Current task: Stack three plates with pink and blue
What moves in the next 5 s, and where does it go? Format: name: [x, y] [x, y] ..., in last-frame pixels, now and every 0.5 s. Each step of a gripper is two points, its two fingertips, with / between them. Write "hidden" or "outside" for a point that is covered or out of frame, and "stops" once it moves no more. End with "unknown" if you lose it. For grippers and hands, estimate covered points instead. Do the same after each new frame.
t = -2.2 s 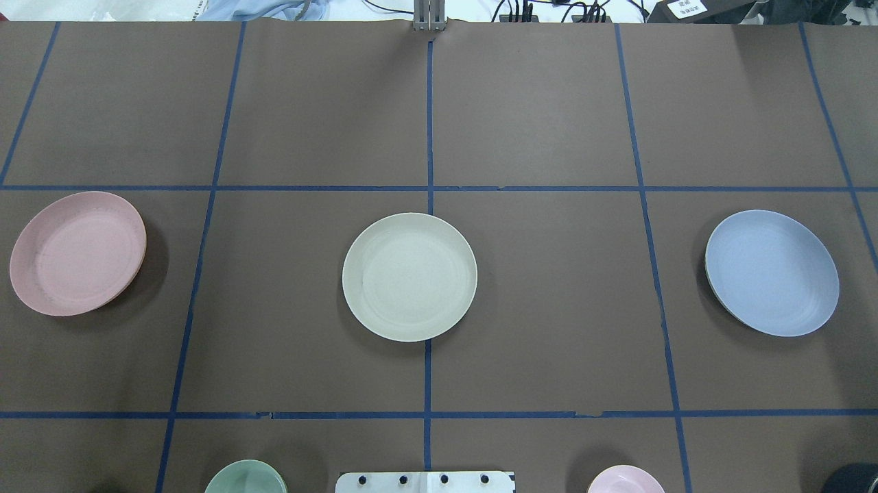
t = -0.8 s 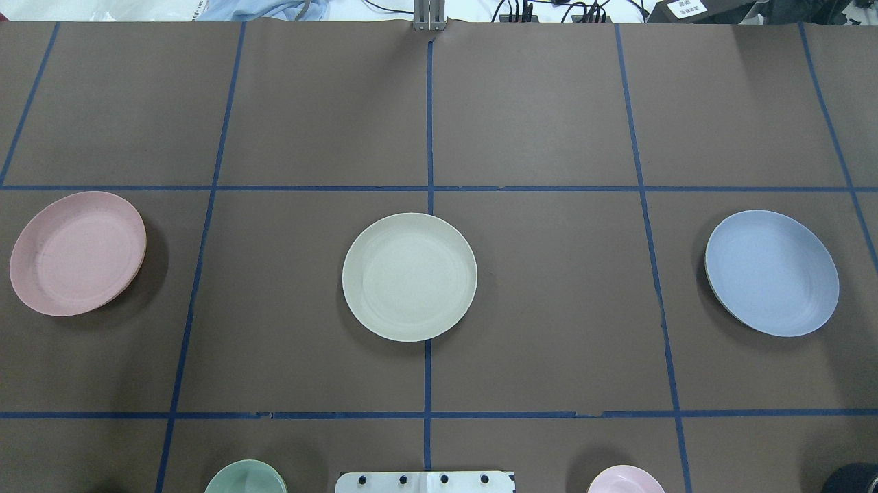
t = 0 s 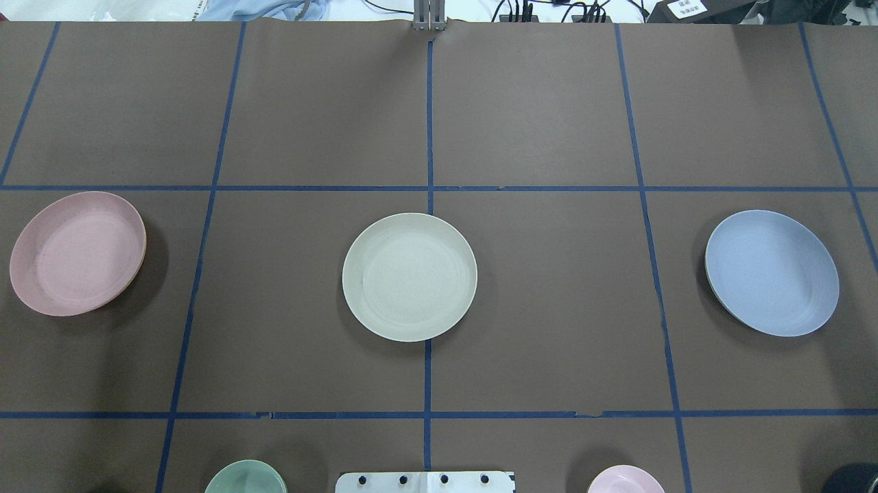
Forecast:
pink plate: [78, 253] [78, 253] [78, 253] [78, 253] [78, 253] [78, 253] [74, 258] [71, 267] [72, 270] [74, 249] [91, 221]
robot's left gripper: outside outside outside outside/[36, 234] [6, 247]/[42, 246] [15, 252]/[37, 253] [16, 255]/[31, 256] [14, 261]/[19, 261] [12, 261]/[15, 261] [8, 245]/[10, 245] [25, 213]/[27, 212]
robot's right gripper: outside outside outside outside outside outside outside outside outside outside [852, 258]/outside

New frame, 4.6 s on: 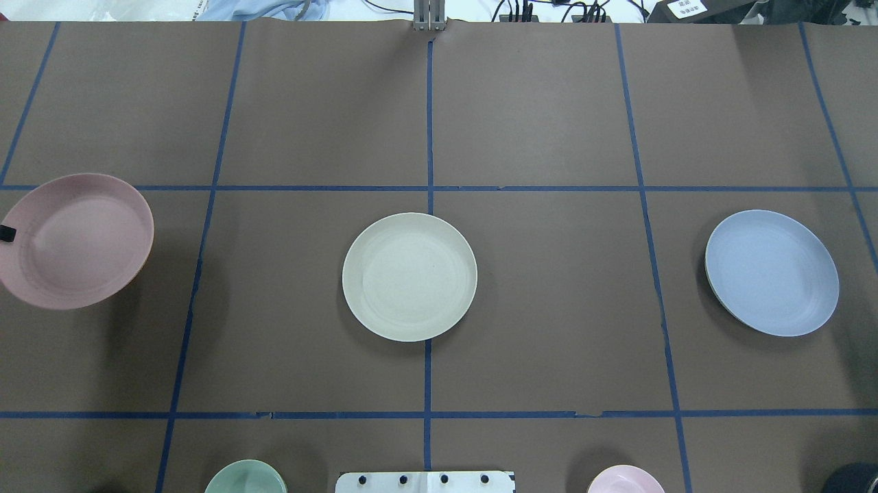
pink plate: [74, 241] [98, 213] [115, 194] [128, 194] [169, 196] [247, 201] [329, 220] [382, 242] [394, 255] [407, 267] [410, 274]
blue plate: [772, 273] [772, 273] [772, 273] [772, 273] [772, 273] [770, 278] [764, 273] [755, 258] [748, 240] [741, 222] [716, 192]
robot's left gripper: [12, 233]/[14, 233] [33, 207]/[35, 206] [46, 201]/[48, 200] [54, 200]/[56, 200] [122, 211]/[124, 210] [194, 220]/[196, 219] [254, 233]/[256, 231] [340, 275]/[342, 274] [352, 280]/[354, 278] [339, 284]/[345, 281] [310, 274]/[348, 255]
robot's right gripper: outside [842, 256]/outside [825, 260]/[864, 252] [817, 269]/[845, 263] [817, 272]/[840, 267] [820, 271]/[833, 268] [813, 266]/[815, 265] [814, 244]/[816, 244] [806, 228]/[807, 229] [799, 219]/[801, 220] [781, 198]/[783, 199]

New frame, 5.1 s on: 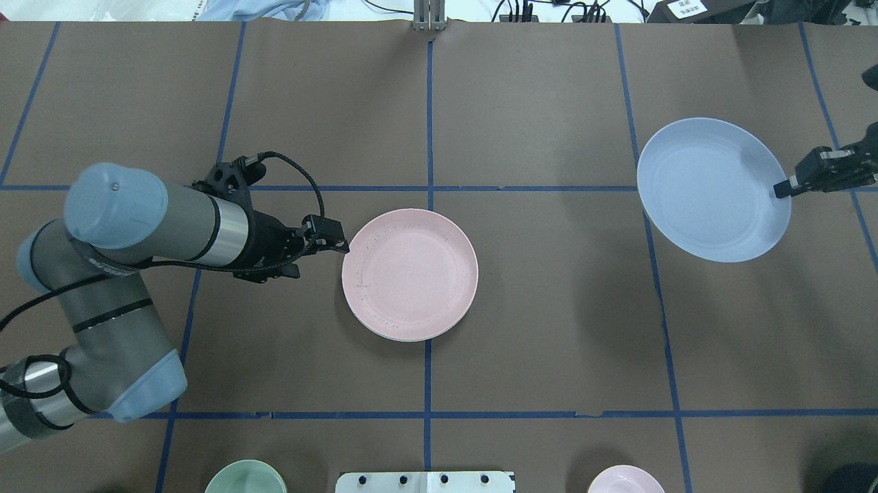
blue plate: [713, 189] [598, 168] [473, 199] [433, 233] [411, 256] [409, 266] [409, 274] stops
robot's left gripper: [302, 269]/[344, 249] [222, 218]/[274, 206] [111, 170]/[166, 174] [72, 157]/[127, 165] [50, 159]/[106, 170] [37, 162]/[92, 174] outside/[43, 172] outside outside outside outside
robot's right gripper: [774, 194]/[776, 195] [666, 173]/[668, 174] [533, 214]/[535, 215] [484, 250]/[487, 251] [473, 263]/[476, 263] [466, 263]/[490, 269] [511, 220]/[564, 236] [621, 196]/[676, 201] [760, 182]/[817, 171] outside outside

